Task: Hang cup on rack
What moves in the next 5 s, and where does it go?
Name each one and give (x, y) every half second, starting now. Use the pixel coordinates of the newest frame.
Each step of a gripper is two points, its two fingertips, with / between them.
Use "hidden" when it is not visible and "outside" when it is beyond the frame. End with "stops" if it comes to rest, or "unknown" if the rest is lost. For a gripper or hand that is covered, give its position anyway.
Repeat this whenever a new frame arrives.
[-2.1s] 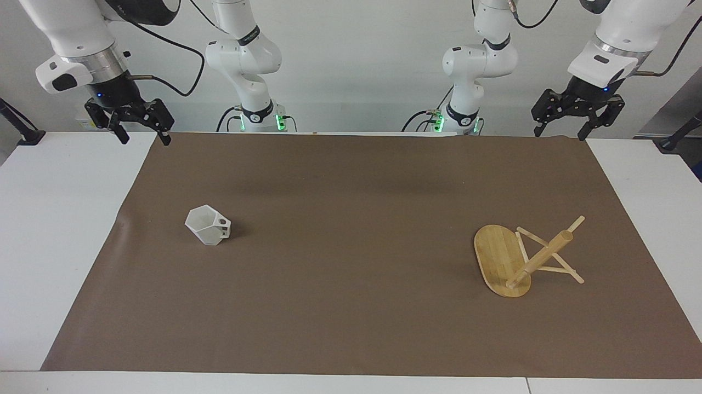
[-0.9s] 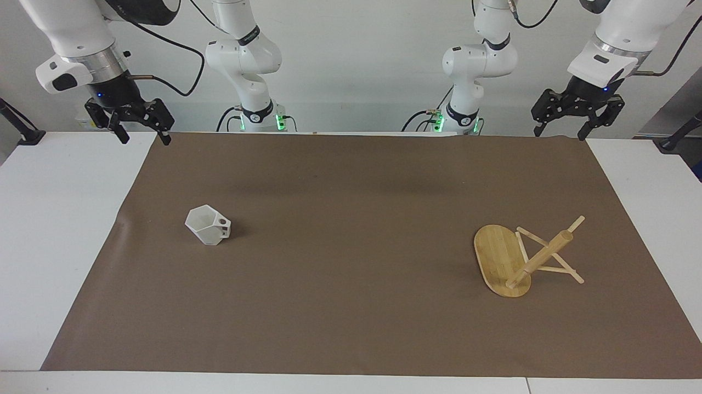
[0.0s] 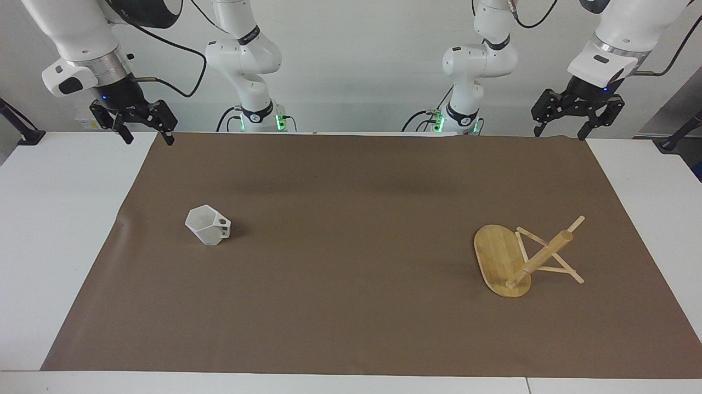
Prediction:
white hexagonal cup: (208, 224) (208, 224) (208, 224) (208, 224) (208, 224) (208, 224) (208, 224) (208, 225) (205, 227) (225, 219) (262, 204)
robot's right gripper: (132, 142)/(170, 143) (137, 153)/(174, 155) (148, 171)/(183, 172) (154, 198)/(188, 200) (161, 223)/(194, 224) (169, 229)/(201, 229) (170, 228)/(202, 227) (172, 229)/(200, 228) (187, 230)/(189, 230) (197, 231)/(199, 231) (239, 208)/(241, 208)

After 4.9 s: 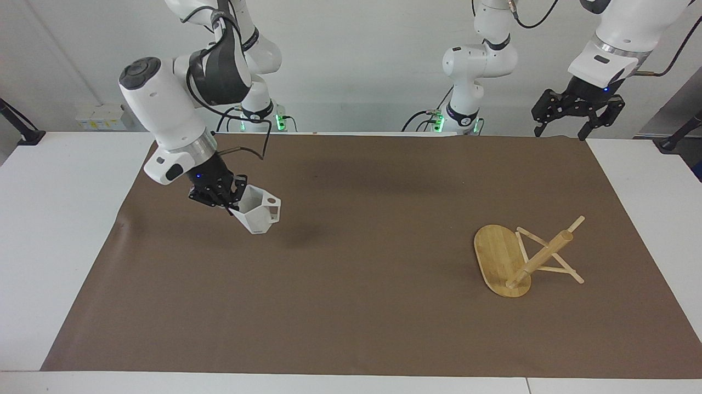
white hexagonal cup: (254, 208) (307, 178) (351, 154) (376, 141) (395, 132) (409, 131) (430, 137) stops
robot's left gripper: (541, 133)/(582, 135) (541, 132)/(582, 135) (531, 135)/(573, 144) (506, 142)/(540, 165) (485, 135)/(508, 163) (450, 132)/(464, 161) (433, 126)/(446, 155) (436, 136)/(451, 163) (436, 140)/(452, 167) stops
robot's right gripper: (233, 213)/(235, 213) (285, 186)/(287, 185) (332, 164)/(334, 162) (358, 152)/(360, 150) (376, 140)/(377, 139) (388, 141)/(390, 140) (407, 146)/(409, 145) stops

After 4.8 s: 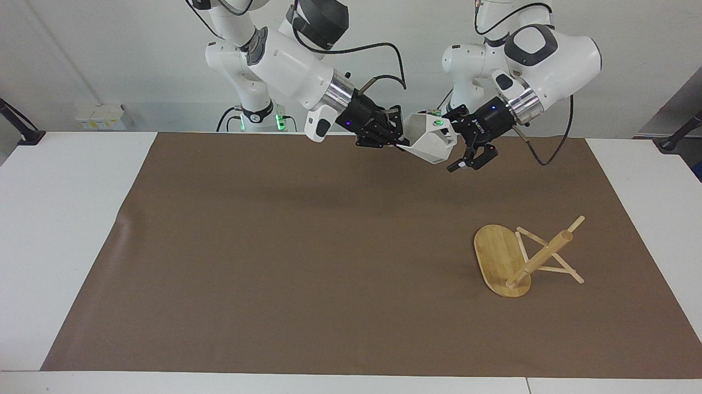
white hexagonal cup: (429, 137) (429, 137) (429, 137) (428, 136) (428, 136) (427, 136) (429, 138) (439, 158) (452, 184) (459, 206) (475, 218)
robot's left gripper: (434, 142)/(451, 169) (427, 139)/(443, 168) (426, 137)/(441, 166) (426, 142)/(438, 164) (425, 141)/(438, 164) (425, 141)/(437, 163) (427, 142)/(439, 164) (438, 155)/(454, 177) (452, 177)/(474, 195) (458, 196)/(480, 211) (468, 204)/(494, 217)
robot's right gripper: (406, 147)/(408, 146) (406, 147)/(408, 146) (406, 147)/(408, 146) (406, 147)/(407, 146) (405, 147)/(407, 146) (398, 151)/(414, 141) (387, 153)/(417, 134) (363, 165)/(393, 141) (292, 186)/(330, 168) (183, 200)/(228, 195) (151, 182)/(191, 181)

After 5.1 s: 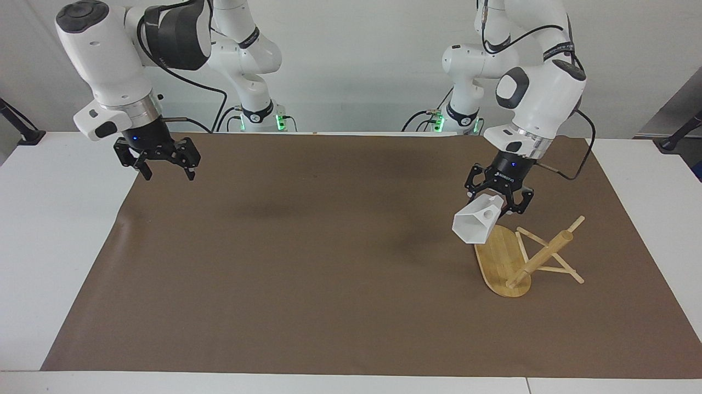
white hexagonal cup: (477, 219) (491, 228) (503, 235) (512, 237) (517, 240) (519, 243) (523, 254) stops
robot's left gripper: (471, 206)/(497, 218) (480, 218)/(506, 227) (486, 223)/(512, 229) (487, 226)/(507, 227) (492, 229)/(511, 228) (493, 234)/(509, 233) (498, 233)/(520, 231) (495, 222)/(521, 222) (500, 190)/(534, 192) (514, 163)/(553, 166) (525, 159)/(566, 163)
robot's right gripper: (151, 178)/(191, 178) (155, 162)/(193, 162) (153, 151)/(193, 151) (153, 151)/(191, 152) (153, 151)/(191, 152) (154, 151)/(193, 152) (154, 151)/(193, 152) (154, 151)/(193, 152) (154, 151)/(193, 152) (152, 152)/(191, 153) (145, 159)/(185, 159)

